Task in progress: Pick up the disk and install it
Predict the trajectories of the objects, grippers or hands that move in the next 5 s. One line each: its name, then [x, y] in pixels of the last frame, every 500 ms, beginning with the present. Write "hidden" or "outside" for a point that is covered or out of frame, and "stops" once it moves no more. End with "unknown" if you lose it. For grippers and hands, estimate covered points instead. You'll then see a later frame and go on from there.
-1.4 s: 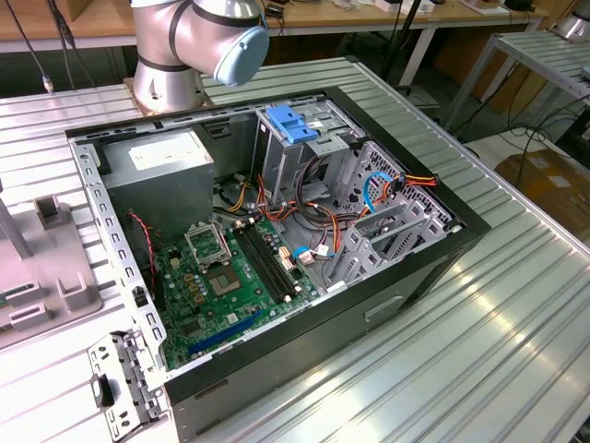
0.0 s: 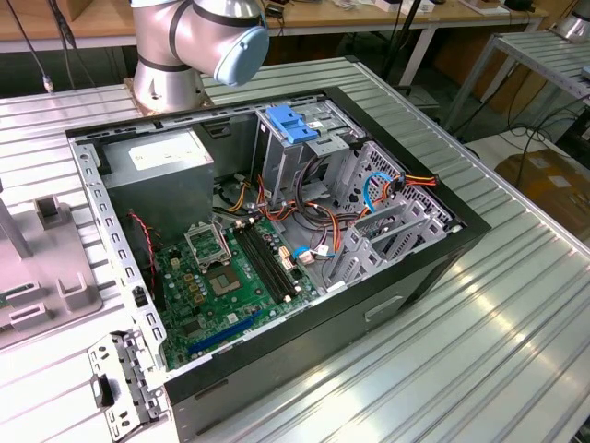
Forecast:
hard disk in blue caddy: hidden hidden hidden hidden [2, 108] [3, 106] [5, 102] [7, 99] stops

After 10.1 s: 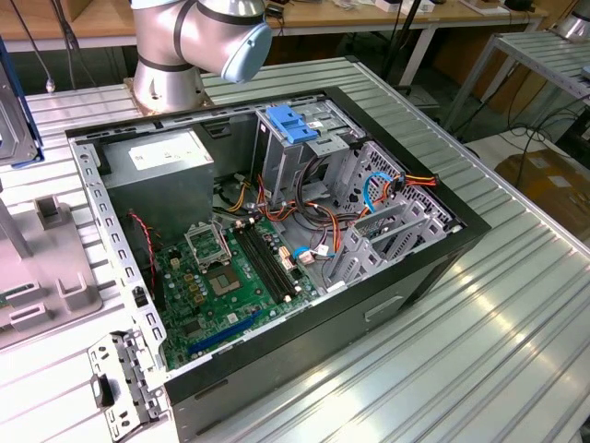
hard disk in blue caddy: [14, 111] [15, 110] [17, 109] [18, 107] [20, 105] [21, 104] [22, 103] [23, 103] stops

